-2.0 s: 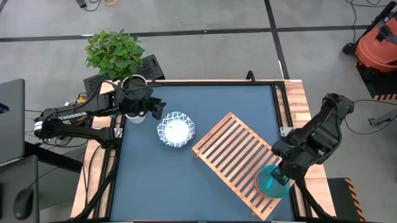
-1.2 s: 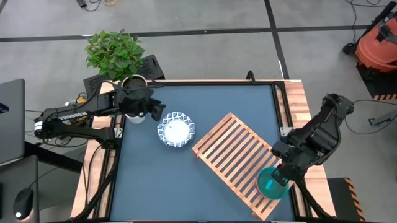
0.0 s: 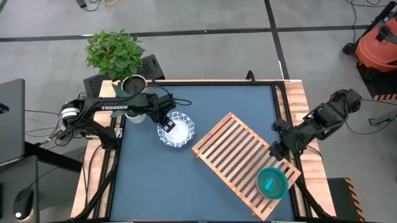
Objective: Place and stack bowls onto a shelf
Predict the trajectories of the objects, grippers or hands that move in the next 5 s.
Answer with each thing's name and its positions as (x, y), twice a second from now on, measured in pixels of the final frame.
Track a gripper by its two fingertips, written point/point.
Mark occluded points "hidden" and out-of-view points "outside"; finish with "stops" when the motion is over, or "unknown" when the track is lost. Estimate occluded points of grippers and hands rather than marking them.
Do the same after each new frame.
blue and white patterned bowl: (176, 129) (177, 131) (181, 124) (176, 115) (175, 109) (176, 108) (176, 108) (172, 107) (169, 99) (193, 83) (202, 87)
robot's left gripper: (164, 121)/(167, 123) (165, 125)/(165, 125) (171, 114)/(171, 114) (175, 91)/(175, 91) (167, 96)/(168, 97) (172, 106)/(175, 113) (176, 112)/(177, 119) (176, 115)/(176, 116) (175, 109)/(175, 109) (187, 96)/(187, 96) (192, 102)/(192, 102)
robot's right gripper: (271, 155)/(276, 151) (270, 153)/(274, 149) (256, 130)/(261, 126) (226, 100)/(232, 96) (215, 111)/(219, 106) (216, 111)/(220, 106) (216, 111)/(220, 106) (216, 111)/(221, 106) (218, 104)/(223, 101) (229, 83)/(234, 82) (224, 77)/(228, 77)

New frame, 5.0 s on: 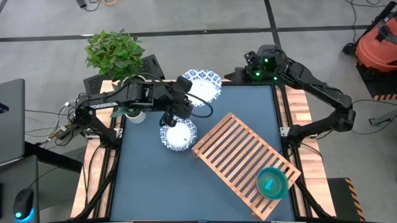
blue and white patterned bowl: (202, 87) (204, 87) (204, 88) (207, 94) (218, 122) (228, 143) stops
robot's left gripper: (192, 102)/(192, 102) (196, 101)/(196, 102) (199, 101)/(199, 102) (201, 98)/(200, 107) (173, 71)/(176, 83) (165, 69)/(167, 80) (163, 68)/(167, 78) (166, 92)/(169, 102) (168, 109)/(170, 118) (172, 133)/(173, 142) (176, 140)/(176, 148)
robot's right gripper: (224, 77)/(228, 77) (219, 84)/(222, 84) (219, 86)/(219, 86) (222, 88)/(222, 88) (236, 117)/(236, 117) (239, 128)/(239, 128) (240, 131)/(242, 130) (242, 128)/(248, 126) (247, 121)/(252, 119) stops

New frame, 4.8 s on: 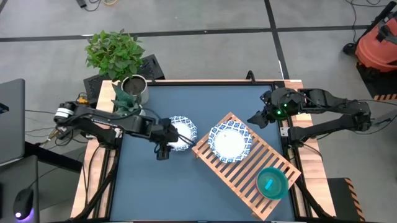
blue and white patterned bowl: (179, 133) (179, 133) (179, 133) (179, 133) (179, 133) (178, 132) (171, 120) (178, 112) (189, 105) (198, 100) (200, 103)
robot's left gripper: (175, 139)/(175, 148) (176, 141)/(175, 150) (176, 143)/(175, 151) (177, 147)/(176, 152) (177, 149)/(177, 150) (176, 146)/(176, 146) (172, 132)/(172, 132) (177, 108)/(177, 108) (182, 112)/(182, 112) (185, 116)/(185, 116) (189, 116)/(189, 116)
robot's right gripper: (247, 121)/(252, 118) (247, 121)/(252, 118) (247, 121)/(252, 118) (247, 121)/(252, 118) (247, 121)/(252, 118) (247, 121)/(252, 118) (245, 115)/(249, 112) (241, 94)/(245, 93) (222, 88)/(223, 89) (213, 92)/(214, 93) (214, 95)/(214, 95)

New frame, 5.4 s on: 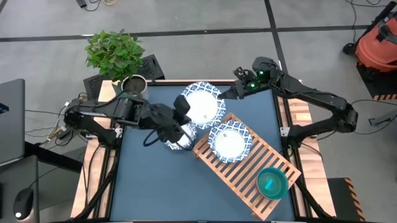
blue and white patterned bowl: (202, 105) (221, 119) (229, 127) (230, 133) (231, 139) stops
robot's left gripper: (191, 119)/(191, 120) (188, 118)/(186, 122) (183, 113)/(182, 118) (182, 113)/(181, 118) (182, 112)/(182, 117) (180, 111)/(180, 116) (175, 110)/(176, 116) (170, 110)/(173, 114) (168, 127)/(171, 130) (166, 130)/(168, 132) (169, 133)/(169, 133)
robot's right gripper: (218, 97)/(218, 97) (238, 107)/(238, 107) (246, 120)/(246, 120) (243, 127)/(243, 127) (246, 130)/(246, 130) (246, 132)/(248, 132) (250, 131)/(253, 131) (254, 127)/(257, 128) stops

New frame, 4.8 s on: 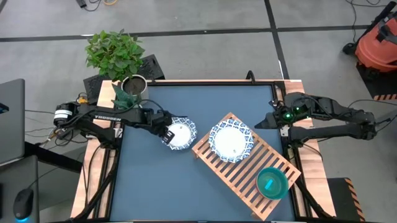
blue and white patterned bowl: (179, 133) (179, 133) (179, 133) (179, 133) (182, 133) (184, 134) (185, 131) (186, 112) (191, 91) (199, 78) (202, 78)
robot's left gripper: (166, 131)/(167, 132) (169, 132)/(169, 132) (158, 127)/(161, 129) (164, 130)/(169, 134) (166, 131)/(169, 132) (169, 130)/(169, 130) (172, 126)/(172, 126) (173, 109)/(173, 109) (175, 87)/(175, 87) (179, 78)/(179, 78) (181, 76)/(181, 76)
robot's right gripper: (254, 128)/(257, 128) (254, 127)/(257, 127) (254, 126)/(257, 126) (254, 126)/(257, 126) (254, 126)/(257, 126) (254, 126)/(257, 126) (253, 124)/(255, 123) (244, 119)/(246, 115) (232, 103)/(235, 100) (223, 86)/(226, 82) (217, 83)/(219, 78)

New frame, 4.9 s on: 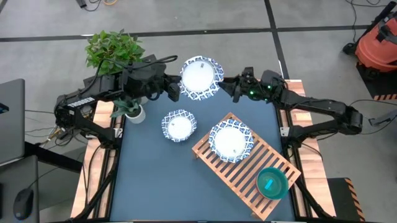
blue and white patterned bowl: (202, 78) (202, 77) (212, 85) (225, 101) (234, 130) (233, 137) (234, 140) (234, 141) (233, 141) stops
robot's left gripper: (181, 77)/(181, 77) (182, 77)/(182, 77) (182, 79)/(184, 81) (176, 90)/(181, 97) (169, 92)/(174, 99) (169, 93)/(174, 100) (169, 94)/(174, 101) (169, 94)/(174, 101) (170, 94)/(175, 101) (171, 96)/(176, 103) (172, 98)/(176, 105)
robot's right gripper: (218, 83)/(220, 78) (218, 80)/(218, 78) (220, 78)/(220, 78) (242, 101)/(242, 101) (252, 129)/(252, 129) (249, 131)/(250, 131) (251, 135)/(251, 135) (250, 135)/(251, 134) (249, 131)/(250, 131) (249, 134)/(250, 134) (246, 133)/(247, 133)

